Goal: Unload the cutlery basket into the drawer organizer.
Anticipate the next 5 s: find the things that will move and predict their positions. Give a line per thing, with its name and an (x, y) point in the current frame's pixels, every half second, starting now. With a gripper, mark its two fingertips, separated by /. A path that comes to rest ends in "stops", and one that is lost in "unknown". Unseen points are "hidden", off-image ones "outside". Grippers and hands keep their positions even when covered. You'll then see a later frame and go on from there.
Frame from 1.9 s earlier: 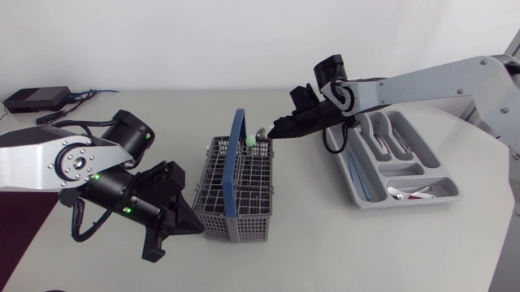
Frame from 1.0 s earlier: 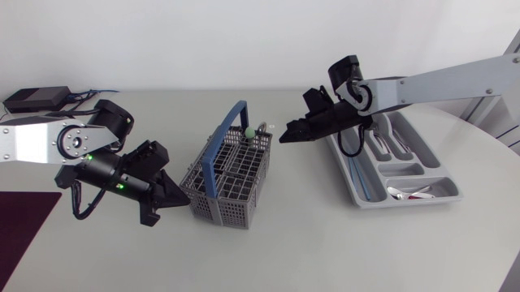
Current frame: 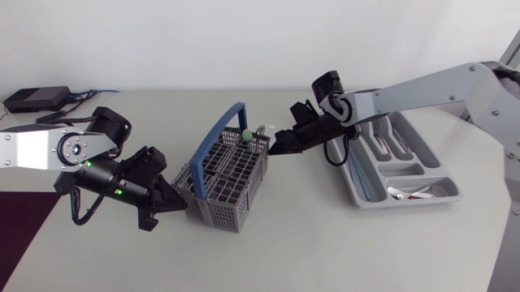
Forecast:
gray cutlery basket with blue handle: (222, 174) (222, 174) (222, 174) (221, 174) (219, 174) (219, 174) (218, 178) (221, 184) (227, 183) (233, 177) (239, 173)
small metal spoon: (258, 141) (258, 141) (258, 141) (257, 142) (257, 143) (257, 144) (259, 149) (269, 167) (277, 177) (281, 176) (285, 176)
mint green spoon: (247, 143) (247, 143) (247, 143) (247, 143) (246, 144) (246, 144) (249, 149) (259, 164) (268, 171) (273, 170) (278, 169)
robot's left gripper: (187, 212)/(188, 216) (181, 205)/(182, 209) (180, 205)/(181, 209) (181, 207)/(182, 212) (177, 206)/(178, 210) (174, 202)/(175, 206) (174, 203)/(175, 207) (170, 196)/(171, 199) (191, 186)/(192, 189) (199, 164)/(201, 167) (179, 165)/(181, 168)
robot's right gripper: (268, 154)/(268, 154) (275, 152)/(276, 152) (270, 134)/(270, 135) (262, 144)/(262, 144) (268, 158)/(269, 158) (272, 139)/(272, 139) (258, 150)/(259, 150) (264, 176)/(264, 176) (285, 180)/(285, 180) (288, 181)/(288, 181) (298, 177)/(301, 177)

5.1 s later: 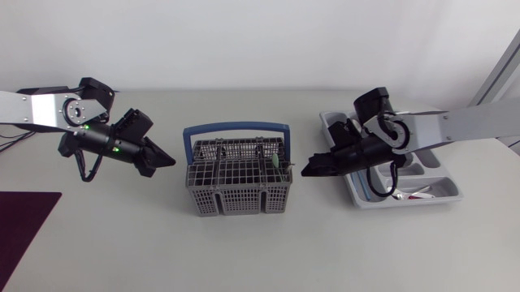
robot's left gripper: (176, 167)/(178, 170) (169, 173)/(171, 178) (201, 183)/(203, 190) (242, 165)/(257, 196) (270, 154)/(290, 189) (282, 151)/(302, 185) (278, 155)/(296, 188) (284, 161)/(298, 186) (286, 167)/(292, 178) (287, 169)/(289, 173) (289, 164)/(290, 167)
robot's right gripper: (301, 175)/(308, 175) (321, 161)/(339, 151) (330, 179)/(351, 163) (334, 190)/(356, 172) (337, 200)/(359, 183) (344, 198)/(367, 183) (354, 208)/(376, 185) (356, 231)/(377, 200) stops

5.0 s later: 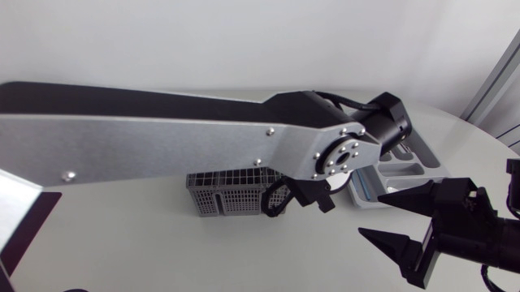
small metal spoon: hidden hidden hidden (302, 152) (306, 152) (308, 152) (305, 151) (312, 154) (335, 160) (358, 167) (390, 179)
robot's left gripper: (289, 164)/(290, 167) (290, 149)/(292, 153) (284, 107)/(287, 110) (287, 128)/(290, 130) (292, 129)/(296, 132) (290, 130)/(293, 132) (292, 131)/(295, 133) (289, 131)/(292, 133) (275, 120)/(299, 135) (244, 93)/(280, 111) (244, 102)/(276, 127)
robot's right gripper: (356, 233)/(377, 200) (356, 233)/(376, 200) (351, 217)/(374, 184) (312, 191)/(342, 156) (298, 166)/(324, 140) (292, 154)/(306, 140) (292, 149)/(301, 140) (299, 144)/(300, 143) (295, 151)/(296, 151) (353, 166)/(353, 166) (390, 182)/(390, 182)

